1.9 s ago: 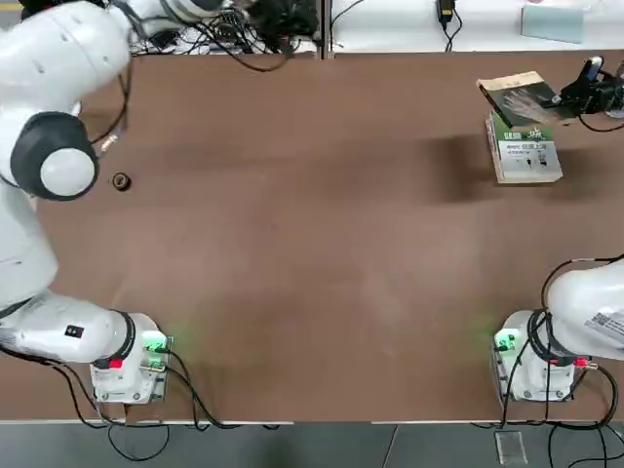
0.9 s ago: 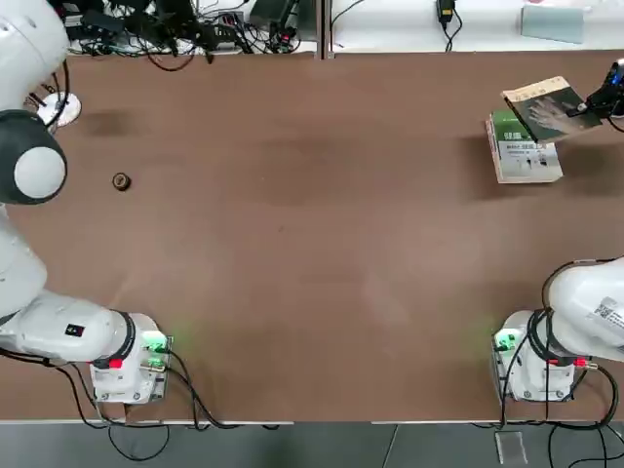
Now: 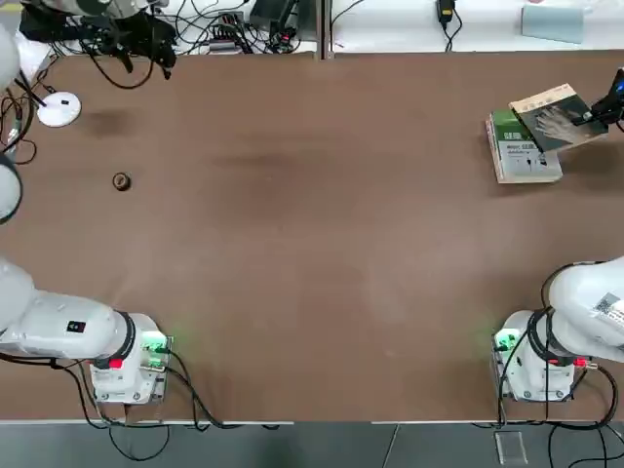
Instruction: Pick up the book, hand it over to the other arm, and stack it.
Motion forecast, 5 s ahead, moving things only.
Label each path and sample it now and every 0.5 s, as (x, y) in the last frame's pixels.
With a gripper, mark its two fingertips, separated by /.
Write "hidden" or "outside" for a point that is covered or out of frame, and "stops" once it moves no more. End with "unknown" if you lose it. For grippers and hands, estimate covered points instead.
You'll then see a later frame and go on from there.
dark book with hand on cover: (558, 118) (556, 120) (554, 119) (549, 124) (548, 127) (546, 129) stops
left gripper: (130, 71)/(168, 78) (105, 79)/(145, 85) (84, 81)/(127, 87) (64, 74)/(107, 80) (53, 72)/(96, 77) (51, 70)/(94, 76) (49, 66)/(93, 71) stops
right gripper: (572, 122)/(573, 124) (568, 125)/(570, 127) (566, 124)/(568, 126) (562, 129)/(564, 130) (560, 132)/(563, 133) (558, 133)/(561, 134) (556, 135)/(559, 136) stops

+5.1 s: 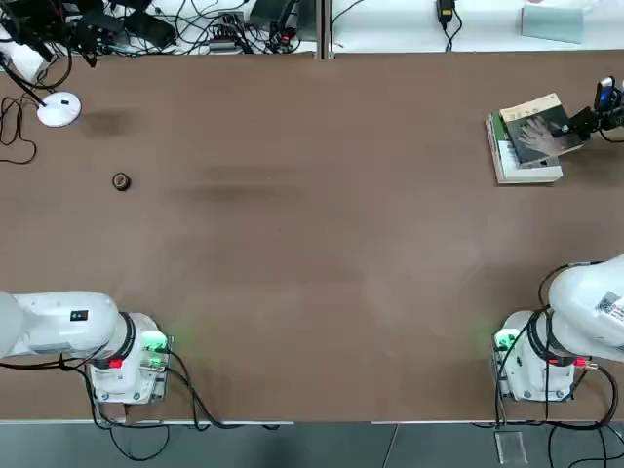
right gripper: (552, 135)/(555, 136) (550, 135)/(553, 136) (548, 134)/(552, 134) (546, 137)/(553, 131) (546, 142)/(555, 129) (548, 144)/(559, 129) (548, 145)/(560, 130) (547, 145)/(560, 130) (547, 145)/(560, 131) (555, 148)/(564, 132) (572, 149)/(570, 131)

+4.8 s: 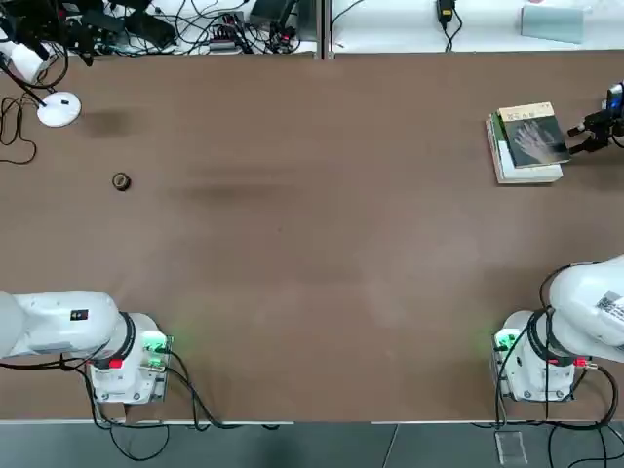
left gripper: (46, 59)/(90, 65) (46, 59)/(90, 65) (46, 59)/(90, 65) (46, 57)/(90, 63) (48, 43)/(93, 52) (50, 41)/(94, 48) stops
right gripper: (568, 151)/(567, 134) (576, 146)/(573, 127) (591, 128)/(581, 113) (601, 112)/(585, 101) (603, 103)/(584, 96) (593, 92)/(569, 85) (587, 80)/(557, 73) (584, 65)/(550, 59) (581, 50)/(543, 45) (582, 37)/(540, 36) (591, 22)/(547, 24)

